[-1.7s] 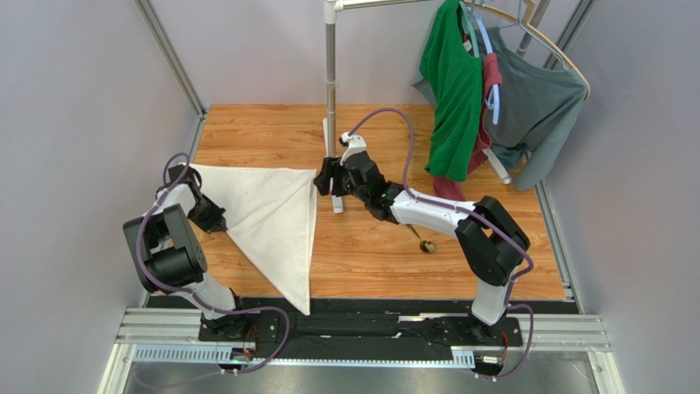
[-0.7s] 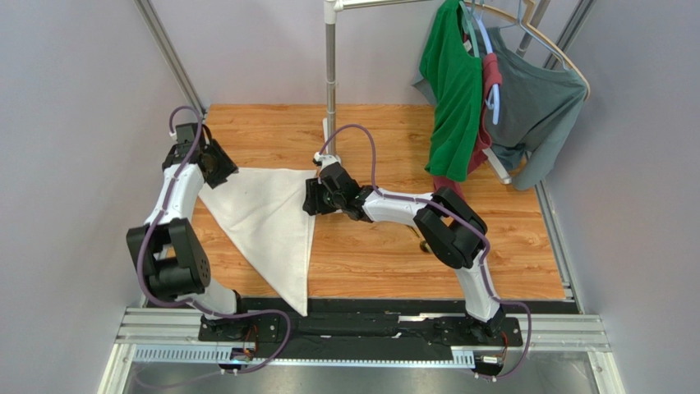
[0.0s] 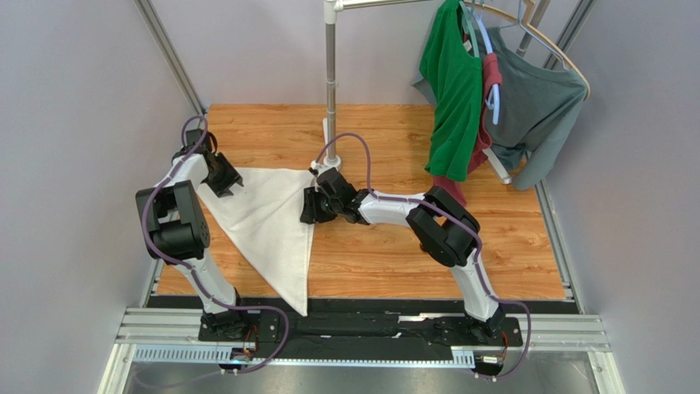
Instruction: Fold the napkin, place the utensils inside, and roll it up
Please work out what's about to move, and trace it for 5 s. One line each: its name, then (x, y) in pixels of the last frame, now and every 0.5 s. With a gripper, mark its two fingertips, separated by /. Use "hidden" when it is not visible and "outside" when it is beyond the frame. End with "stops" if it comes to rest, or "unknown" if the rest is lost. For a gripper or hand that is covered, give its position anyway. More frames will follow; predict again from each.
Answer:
robot's right gripper: (301, 219)/(310, 217) (300, 222)/(308, 221) (307, 221)/(309, 220) (307, 220)/(307, 220) (300, 222)/(306, 221) (302, 224)/(309, 222) (307, 221)/(308, 221) (310, 221)/(310, 221) (316, 222)/(316, 222) (317, 221)/(318, 221) (319, 226)/(328, 223)

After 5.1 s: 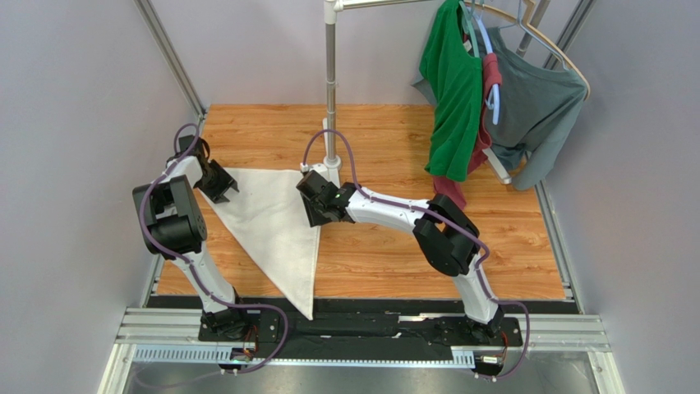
gold spoon with dark handle: hidden hidden (415, 232) (415, 232) (415, 232) (415, 232) (414, 232) (403, 231) (348, 226) (278, 230) (260, 229)
robot's left gripper: (229, 199)/(237, 190) (239, 190)/(248, 181) (239, 196)/(247, 187) (236, 193)/(245, 184) (218, 157)/(238, 145) (211, 163)/(236, 154) (211, 166)/(236, 156) (211, 165)/(236, 156) (207, 169)/(232, 159) (193, 175)/(219, 162) (202, 177)/(226, 163)
robot's right gripper: (313, 220)/(324, 217) (296, 222)/(307, 219) (314, 227)/(325, 225) (318, 222)/(332, 218) (392, 213)/(407, 208) (404, 221)/(417, 216) (398, 224)/(409, 220) (401, 221)/(403, 221) (335, 205)/(337, 203) (268, 224)/(270, 223) (249, 216)/(251, 215)

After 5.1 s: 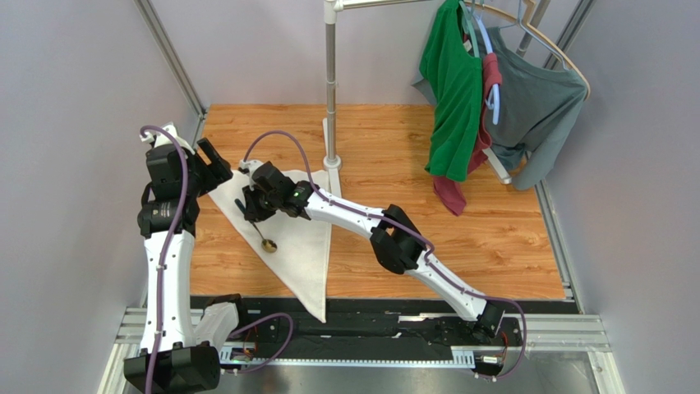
robot's left gripper: (203, 177)/(227, 163) (205, 177)/(229, 163) (205, 177)/(228, 164) (202, 181)/(225, 166) (216, 188)/(237, 174) (216, 190)/(236, 175) (211, 189)/(231, 175) (227, 183)/(249, 173) (263, 210)/(286, 204) (267, 227)/(289, 220) (271, 228)/(293, 221)
robot's right gripper: (248, 217)/(250, 216) (246, 220)/(248, 219) (244, 229)/(258, 219) (276, 212)/(290, 203) (292, 198)/(306, 192) (286, 190)/(300, 187) (283, 191)/(297, 188) (306, 192)/(319, 187) (358, 267)/(371, 263) (337, 302)/(349, 299) (321, 308)/(333, 305)

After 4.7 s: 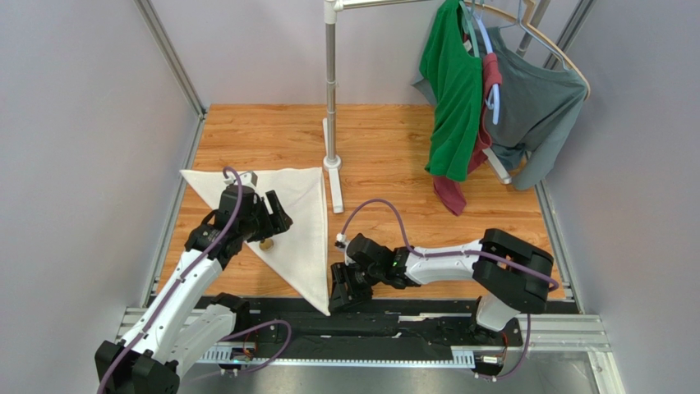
robot's left gripper: (270, 228)/(291, 221) (272, 227)/(293, 222) (272, 226)/(293, 221) (273, 226)/(295, 221) (274, 226)/(295, 221) (274, 226)/(295, 221) (274, 226)/(295, 221) (274, 226)/(295, 221) (273, 226)/(294, 221) (257, 222)/(281, 213) (238, 220)/(262, 207)
robot's right gripper: (329, 310)/(341, 307) (315, 308)/(327, 306) (321, 312)/(331, 310) (322, 312)/(331, 310) (324, 313)/(331, 311) (326, 322)/(332, 320) (326, 321)/(332, 318) (324, 315)/(328, 313) (327, 311)/(327, 311) (300, 280)/(300, 280) (287, 260)/(287, 260)

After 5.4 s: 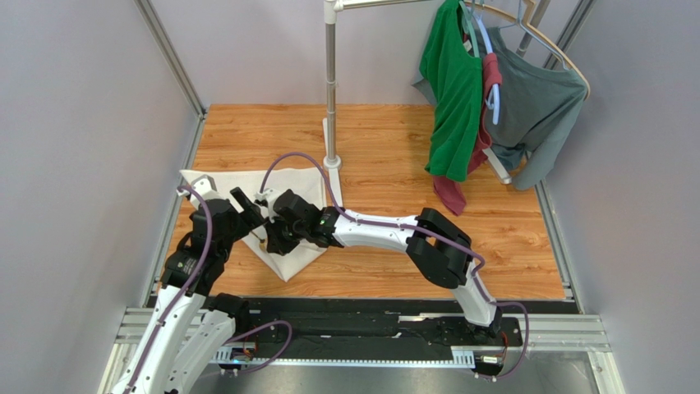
robot's left gripper: (232, 221)/(257, 207) (223, 216)/(250, 202) (234, 224)/(258, 211) (242, 245)/(252, 233) (246, 253)/(255, 241) (248, 250)/(254, 240) (249, 248)/(253, 243) (251, 242)/(251, 242) (245, 221)/(245, 221) (230, 209)/(230, 209) (224, 207)/(224, 207)
robot's right gripper: (270, 249)/(270, 249) (254, 246)/(258, 243) (305, 226)/(317, 218) (363, 196)/(375, 192) (368, 199)/(379, 195) (369, 201)/(381, 198) stops

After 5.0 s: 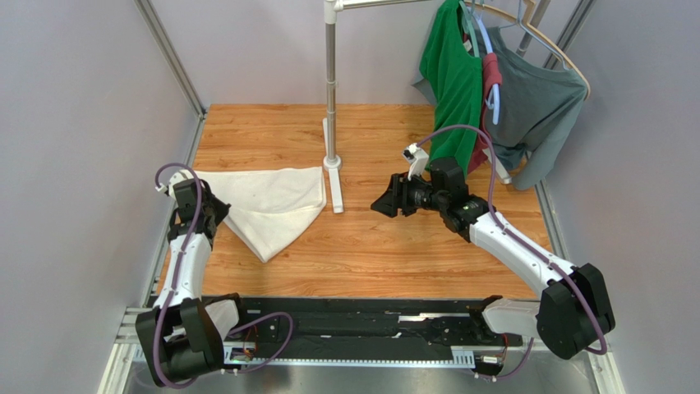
robot's left gripper: (223, 206)/(223, 206) (224, 210)/(224, 210) (223, 213)/(223, 213) (225, 207)/(225, 207) (220, 218)/(226, 209) (204, 219)/(217, 200) (208, 220)/(220, 200) (215, 213)/(224, 192) (216, 206)/(225, 186) stops
robot's right gripper: (372, 206)/(383, 202) (371, 207)/(382, 203) (370, 208)/(381, 204) (370, 209)/(380, 205) (369, 210)/(379, 206) (336, 223)/(346, 220) (299, 238)/(310, 240) (281, 241)/(291, 246) (281, 240)/(286, 243) (284, 241)/(284, 241) (296, 241)/(296, 241)

